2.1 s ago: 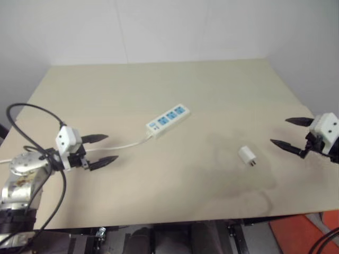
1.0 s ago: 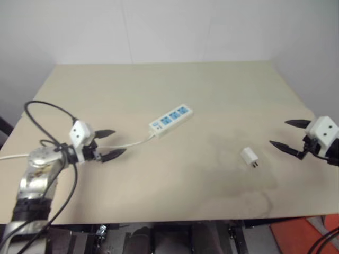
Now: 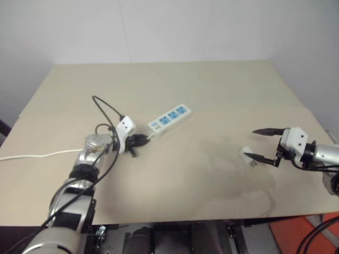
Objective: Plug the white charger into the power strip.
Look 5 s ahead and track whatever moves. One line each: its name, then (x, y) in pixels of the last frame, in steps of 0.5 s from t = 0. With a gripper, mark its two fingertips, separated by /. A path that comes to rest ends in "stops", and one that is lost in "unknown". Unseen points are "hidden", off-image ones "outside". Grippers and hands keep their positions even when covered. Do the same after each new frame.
white power strip with blue sockets: (169, 120) (160, 129) (153, 136) (153, 136) (155, 135) (157, 135) (162, 138) (168, 141) stops
white charger: (248, 156) (245, 155) (245, 155) (245, 155) (246, 155) (247, 156) (250, 157) (254, 159) (253, 158) stops
left gripper: (148, 137)/(150, 140) (137, 147)/(139, 150) (131, 147)/(137, 157) (131, 137)/(143, 151) (134, 136)/(147, 150) (136, 136)/(148, 150) (141, 138)/(151, 152) (147, 140)/(156, 155) stops
right gripper: (252, 132)/(244, 153) (251, 133)/(242, 154) (245, 130)/(236, 150) (248, 130)/(238, 150) (252, 129)/(242, 149) (253, 124)/(243, 144) (244, 122)/(236, 136) (232, 128)/(229, 134) (237, 143)/(234, 150) (244, 150)/(239, 156) (246, 149)/(240, 154)

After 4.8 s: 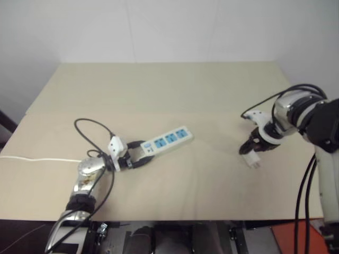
white power strip with blue sockets: (167, 141) (168, 142) (185, 152) (189, 156) (188, 156) (188, 156) (188, 157) (188, 157) (188, 158) stops
white charger: (251, 158) (252, 157) (221, 120) (182, 131) (183, 132) (179, 139) (179, 144) (179, 147) (178, 148) stops
left gripper: (146, 141)/(155, 156) (147, 141)/(155, 156) (163, 144)/(166, 162) (167, 147)/(169, 165) (166, 148)/(169, 166) (166, 148)/(169, 166) (166, 148)/(169, 166) (167, 148)/(169, 166) (166, 149)/(169, 167) stops
right gripper: (245, 149)/(239, 154) (246, 149)/(242, 153) (218, 110)/(215, 115) (181, 123)/(178, 132) (181, 122)/(180, 130) (178, 130)/(176, 138) (177, 135)/(176, 143) (177, 137)/(176, 145) (177, 138)/(175, 146) (175, 140)/(173, 147) (175, 141)/(173, 149)

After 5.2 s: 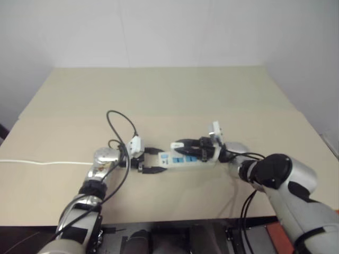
white charger: (177, 150) (178, 153) (179, 157) (180, 159) (181, 158) (181, 156) (181, 155) (180, 154) stops
right gripper: (175, 141)/(174, 149) (176, 145)/(174, 155) (178, 149)/(175, 161) (178, 151)/(175, 167) (180, 148)/(176, 166) (183, 141)/(177, 160) (181, 147)/(177, 161) (180, 147)/(176, 157) stops

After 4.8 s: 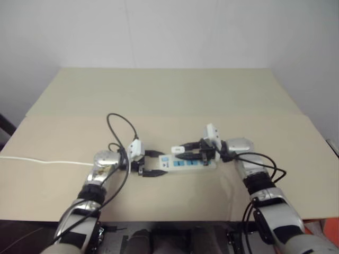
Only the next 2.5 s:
left gripper: (165, 154)/(168, 172) (165, 154)/(168, 173) (164, 154)/(167, 173) (165, 155)/(168, 173) (147, 151)/(150, 172) (132, 148)/(135, 171)
right gripper: (179, 146)/(175, 156) (179, 147)/(175, 157) (178, 146)/(174, 156) (177, 146)/(174, 164) (200, 148)/(197, 167) (219, 151)/(217, 170)

